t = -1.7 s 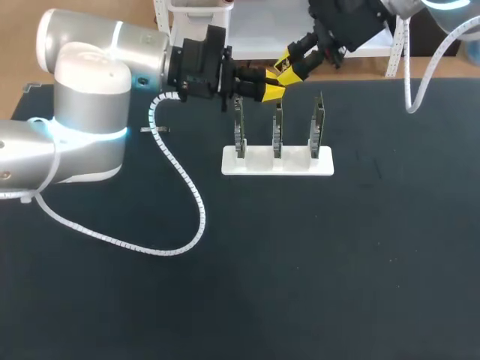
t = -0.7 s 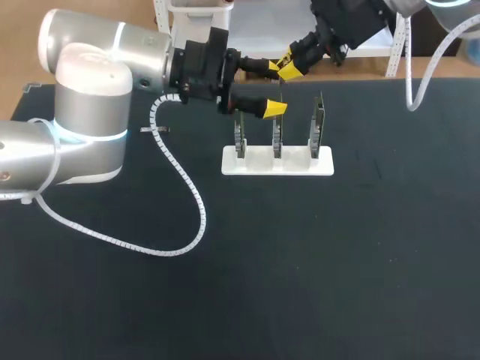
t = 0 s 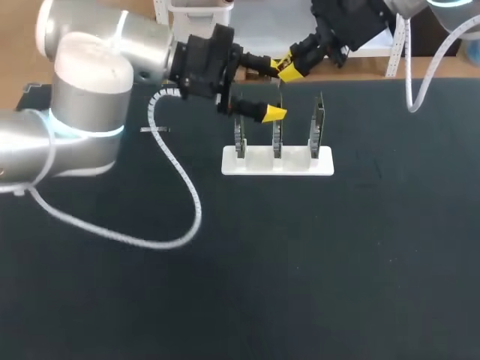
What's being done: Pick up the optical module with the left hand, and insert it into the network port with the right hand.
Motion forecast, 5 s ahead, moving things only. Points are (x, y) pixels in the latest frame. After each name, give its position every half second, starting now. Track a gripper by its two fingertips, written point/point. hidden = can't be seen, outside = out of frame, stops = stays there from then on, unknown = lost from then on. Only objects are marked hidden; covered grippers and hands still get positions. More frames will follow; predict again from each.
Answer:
small silver optical module: (282, 77) (284, 78) (285, 78) (284, 82) (283, 89) (282, 94) (281, 96) (281, 97) (281, 98) (280, 91) (277, 92)
robot's left gripper: (286, 76)/(284, 112) (279, 71)/(276, 107) (261, 66)/(259, 102) (256, 64)/(255, 101) stops
robot's right gripper: (282, 75)/(281, 70) (284, 77)/(283, 72) (286, 79)/(285, 74) (285, 81)/(284, 76) (283, 89)/(282, 85) (284, 96)/(283, 91) (283, 96)/(281, 91) (282, 97)/(280, 92) (282, 99)/(280, 95) (281, 92)/(279, 87) (277, 92)/(276, 88)

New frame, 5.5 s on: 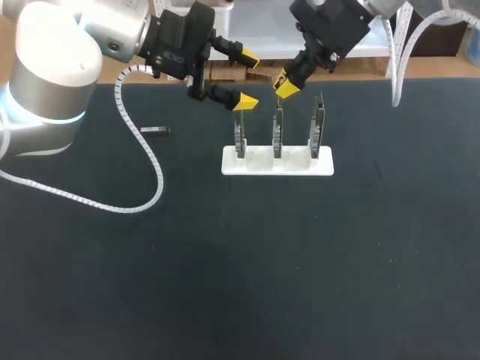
robot's right gripper: (279, 93)/(278, 89) (279, 93)/(277, 89) (279, 94)/(278, 90) (277, 96)/(276, 92) (278, 100)/(277, 96) (278, 103)/(277, 98) (278, 106)/(276, 96) (281, 103)/(275, 74) (284, 92)/(277, 59) (283, 85)/(276, 56) (279, 77)/(278, 72)

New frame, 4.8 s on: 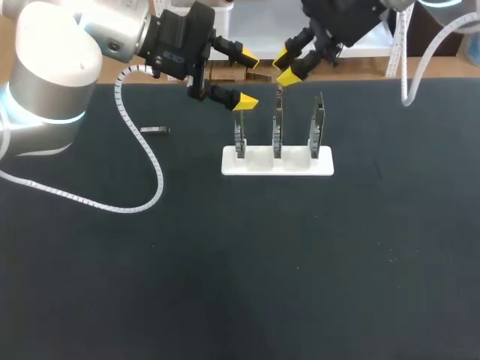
small silver optical module: (279, 100) (279, 100) (279, 100) (279, 101) (279, 101) (279, 103) (279, 107) stops
robot's right gripper: (281, 81)/(277, 66) (280, 79)/(280, 78) (281, 85)/(281, 84) (278, 83)/(278, 83) (275, 84)/(275, 84) (275, 87)/(275, 87) (275, 94)/(275, 93) (276, 96)/(275, 96) (275, 94)/(275, 94) (276, 83)/(276, 83) (290, 82)/(289, 77)

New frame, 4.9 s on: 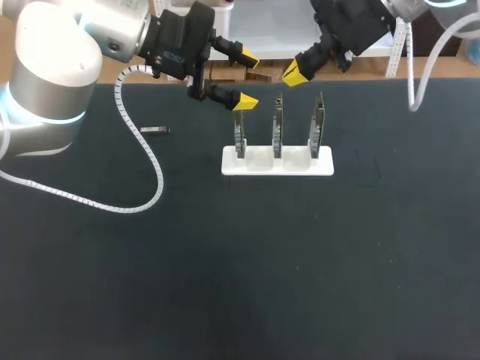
robot's left gripper: (256, 64)/(255, 102) (256, 64)/(255, 102) (256, 64)/(255, 102) (256, 64)/(255, 102) (256, 64)/(255, 102) (256, 64)/(255, 102) (256, 64)/(255, 102) (256, 64)/(255, 102) (241, 44)/(242, 84) (189, 46)/(192, 86) (178, 59)/(182, 94)
robot's right gripper: (287, 80)/(287, 80) (302, 92)/(298, 70) (328, 100)/(324, 67) (344, 103)/(337, 69) (348, 97)/(341, 65) (348, 97)/(341, 64) (356, 95)/(348, 62) (354, 98)/(345, 65) stops

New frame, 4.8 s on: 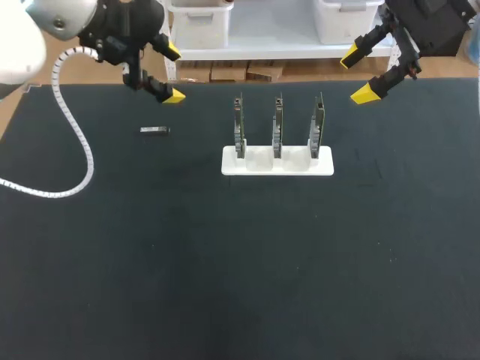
robot's left gripper: (177, 59)/(180, 97) (178, 58)/(181, 93) (178, 58)/(181, 93) (156, 56)/(159, 92) (140, 59)/(140, 93) (147, 79)/(147, 109) (137, 101)/(139, 126) (147, 105)/(148, 132) (146, 113)/(148, 139) (148, 121)/(149, 148) (151, 123)/(151, 150)

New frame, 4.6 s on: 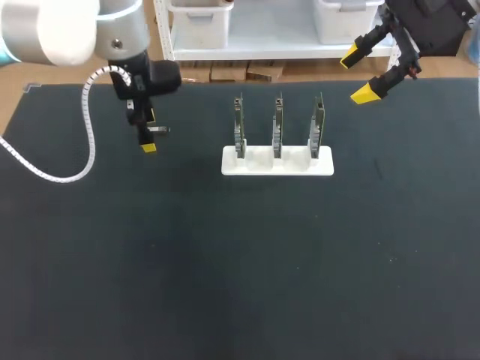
robot's left gripper: (150, 122)/(150, 149) (151, 124)/(151, 151) (152, 123)/(152, 150) (152, 123)/(151, 150) (152, 122)/(152, 148) (151, 123)/(151, 149) (152, 131)/(152, 145) (153, 137)/(153, 137) (152, 124)/(152, 139) (153, 117)/(154, 142) (153, 120)/(153, 144)

